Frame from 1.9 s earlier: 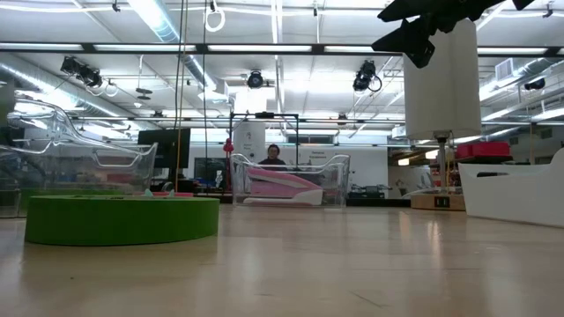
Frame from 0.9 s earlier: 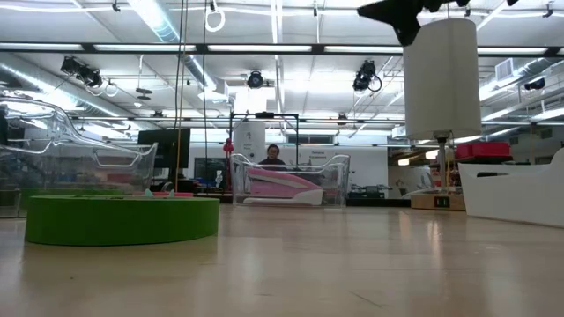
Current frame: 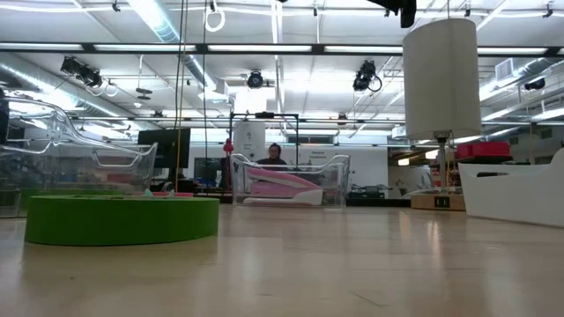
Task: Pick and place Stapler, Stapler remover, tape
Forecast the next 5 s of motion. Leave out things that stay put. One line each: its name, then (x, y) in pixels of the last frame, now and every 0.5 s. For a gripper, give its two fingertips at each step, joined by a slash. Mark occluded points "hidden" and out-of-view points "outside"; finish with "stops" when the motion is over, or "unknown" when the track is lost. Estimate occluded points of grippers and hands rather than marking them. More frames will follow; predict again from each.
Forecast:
grey stapler: hidden hidden (316, 2) (315, 2) (314, 1) (314, 1) (329, 7) (347, 14) (375, 32) (416, 67) (457, 102)
robot's left gripper: outside (298, 10)/(301, 8) (302, 18)/(305, 16) (301, 18)/(304, 17) (301, 19)/(303, 17) (301, 19)/(306, 16) (295, 16)/(306, 6) (265, 5)/outside outside outside outside
robot's right gripper: outside outside/(341, 7) outside/(319, 18) outside/(318, 10) (317, 3)/(318, 6) (318, 7)/(318, 7) (319, 4)/(319, 4) (343, 10)/(343, 10) (380, 30)/(380, 30) (424, 55)/(424, 55) (464, 99)/(464, 99)

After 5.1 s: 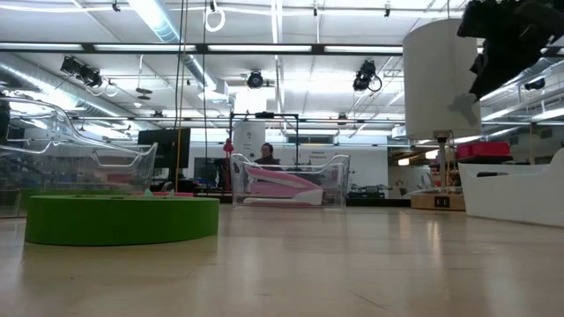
grey stapler: (465, 109) (521, 129) (544, 138) hidden hidden hidden hidden hidden hidden hidden hidden
robot's left gripper: outside outside outside outside outside outside outside (246, 25)/(250, 14) (252, 67)/(265, 52) (246, 95)/(265, 83) (241, 110)/(254, 95)
robot's right gripper: (469, 103)/(469, 103) (522, 119)/(522, 119) (550, 125)/(550, 125) (551, 120)/(544, 126) (513, 88)/(504, 101) outside outside outside/(388, 2) outside/(386, 15) outside/(385, 18) outside/(386, 21)

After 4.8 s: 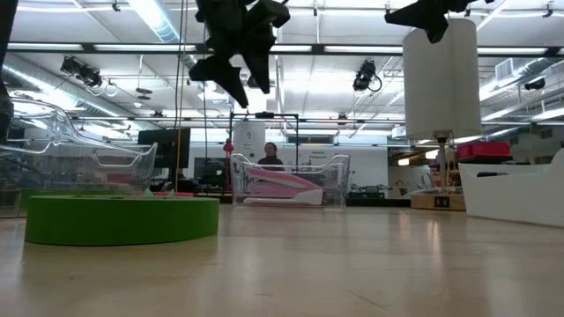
green tape roll: (123, 219) (123, 219) (123, 219) (123, 219) (123, 219) (123, 219) (122, 212) (119, 175) (128, 78) (112, 20) (110, 32)
robot's left gripper: (243, 105)/(262, 92) (234, 107)/(233, 92) (210, 150)/(184, 133) (223, 167)/(187, 163) (221, 168)/(174, 162) (209, 203)/(160, 203) (195, 210)/(172, 211) (186, 204)/(171, 203) (194, 99)/(181, 92) (161, 48)/(150, 42) (145, 64)/(138, 61)

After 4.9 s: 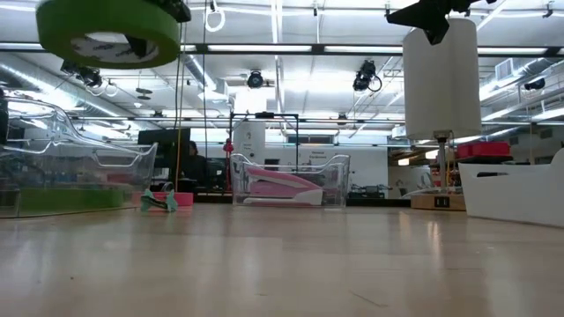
green tape roll: (109, 31) (112, 39) (115, 46) (115, 51) (111, 51) (107, 49) (110, 46) (130, 42) (107, 54) (59, 75) (45, 91)
robot's left gripper: (150, 60)/(143, 56) (139, 66)/(135, 65) (140, 66)/(137, 64) (143, 67)/(139, 66) (149, 67)/(145, 66) (134, 66)/(128, 64) (141, 66)/(136, 63) (158, 60)/(154, 57) (138, 73)/(133, 69) (88, 95)/(82, 93) (69, 108)/(62, 106)

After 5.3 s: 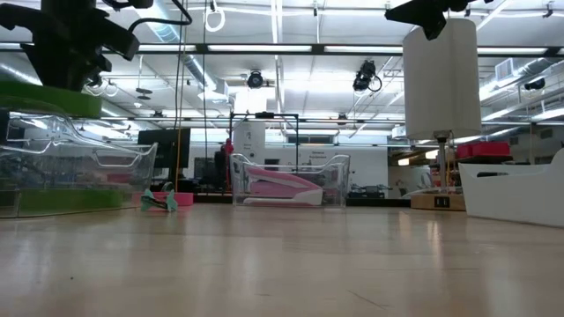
green tape roll: (37, 100) (53, 131) (68, 162) (78, 180) stops
robot's left gripper: (68, 109)/(59, 107) (71, 110)/(54, 106) (79, 111)/(65, 107) (118, 109)/(112, 101) (174, 90)/(176, 75) (204, 77)/(212, 60) (216, 83)/(227, 69) (217, 83)/(227, 70) (213, 87)/(228, 77) (206, 111)/(221, 107) (200, 129)/(214, 128)
robot's right gripper: outside/(386, 17) outside/(386, 17) outside/(386, 17) outside/(386, 17) outside/(386, 17) outside/(386, 17) outside/(383, 7) outside/(382, 3) stops

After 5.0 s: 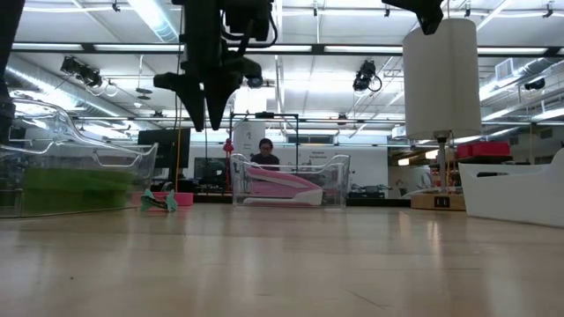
teal staple remover: (159, 201) (159, 201) (159, 201) (159, 201) (159, 201) (159, 201) (159, 201) (160, 201) (165, 199) (170, 198) (173, 197)
robot's left gripper: (200, 129)/(214, 128) (199, 130)/(214, 129) (220, 128)/(236, 124) (217, 134)/(234, 132) (196, 169)/(213, 171) (176, 168)/(193, 173) (164, 176)/(180, 183) (161, 190)/(177, 198) (167, 195)/(172, 198) (171, 196)/(171, 196) (189, 174)/(189, 174)
robot's right gripper: outside outside outside outside outside outside outside outside outside/(396, 1) outside/(396, 1) outside

